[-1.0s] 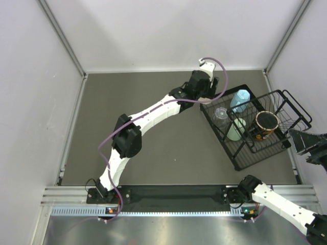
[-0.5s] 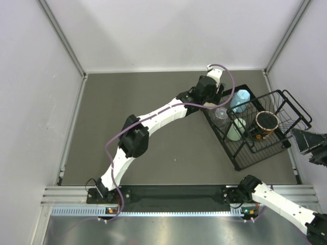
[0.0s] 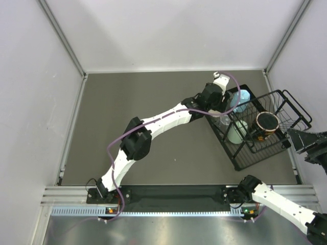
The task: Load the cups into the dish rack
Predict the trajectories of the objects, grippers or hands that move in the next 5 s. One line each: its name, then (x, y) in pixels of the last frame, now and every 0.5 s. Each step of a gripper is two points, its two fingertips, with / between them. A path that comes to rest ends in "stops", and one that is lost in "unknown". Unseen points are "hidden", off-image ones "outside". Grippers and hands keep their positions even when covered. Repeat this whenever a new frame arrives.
pale green cup: (237, 132) (239, 137) stops
robot's left gripper: (213, 99)/(225, 104) (216, 103)/(227, 109) (218, 97)/(229, 104) (219, 96)/(229, 105) (216, 95)/(225, 103) (215, 96)/(225, 104) (212, 94)/(222, 101) (209, 94)/(222, 102) (196, 84)/(210, 89) (202, 82)/(216, 87) (199, 84)/(214, 87)
robot's right gripper: (290, 128)/(299, 132) (289, 129)/(297, 134) (285, 130)/(293, 134) (273, 131)/(281, 134) (265, 130)/(274, 134) (262, 130)/(272, 134) (262, 130)/(271, 134) (261, 130)/(271, 133) (251, 124)/(264, 127) (245, 121)/(258, 122) (242, 122)/(256, 124)

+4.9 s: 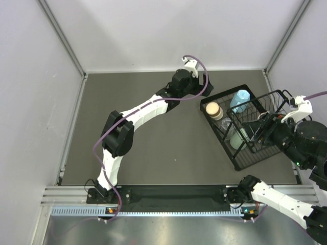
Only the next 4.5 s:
beige cup with brown band: (215, 111) (215, 111) (217, 109) (217, 110) (219, 102) (216, 103) stops
robot's left gripper: (198, 85)/(213, 88) (202, 102)/(216, 106) (206, 107)/(220, 113) (207, 108)/(218, 113) (209, 99)/(221, 103) (206, 100)/(217, 105) (205, 100)/(216, 105) (202, 99)/(217, 105) (202, 98)/(217, 105) (187, 88)/(205, 93)
robot's right gripper: (243, 123)/(256, 124) (242, 122)/(255, 123) (243, 123)/(257, 124) (245, 124)/(258, 125) (245, 125)/(258, 127) (245, 125)/(258, 127) (244, 126)/(257, 127) (244, 126)/(258, 127) (244, 126)/(258, 127) (229, 123)/(243, 122)

